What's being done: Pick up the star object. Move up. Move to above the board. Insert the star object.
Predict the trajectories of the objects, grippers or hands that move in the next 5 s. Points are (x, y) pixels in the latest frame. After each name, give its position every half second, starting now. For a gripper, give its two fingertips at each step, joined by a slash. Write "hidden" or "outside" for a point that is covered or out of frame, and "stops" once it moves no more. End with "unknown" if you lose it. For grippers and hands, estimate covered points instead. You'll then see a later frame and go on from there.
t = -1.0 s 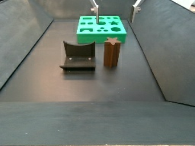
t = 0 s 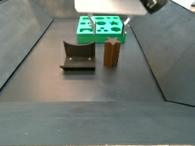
brown star peg: (112, 52) (112, 53) (112, 53) (111, 49) (111, 45) (110, 38) (113, 22) (115, 6) hidden hidden hidden
gripper: (96, 35)/(120, 36) (100, 47)/(122, 48) (106, 52)/(116, 52) (105, 51)/(114, 51) (102, 49)/(112, 49) (103, 38)/(114, 38) (105, 21)/(117, 22) outside outside outside outside

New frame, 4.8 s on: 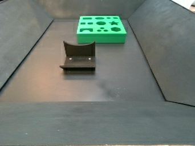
brown star peg: hidden hidden hidden hidden hidden (117, 0) (115, 3) (115, 8) (115, 12) (114, 15) (113, 19)
gripper: outside outside outside outside outside outside (112, 2)/(119, 3) (112, 6)/(119, 7) (112, 11)/(119, 12) (112, 16)/(118, 17) (111, 18)/(117, 20)

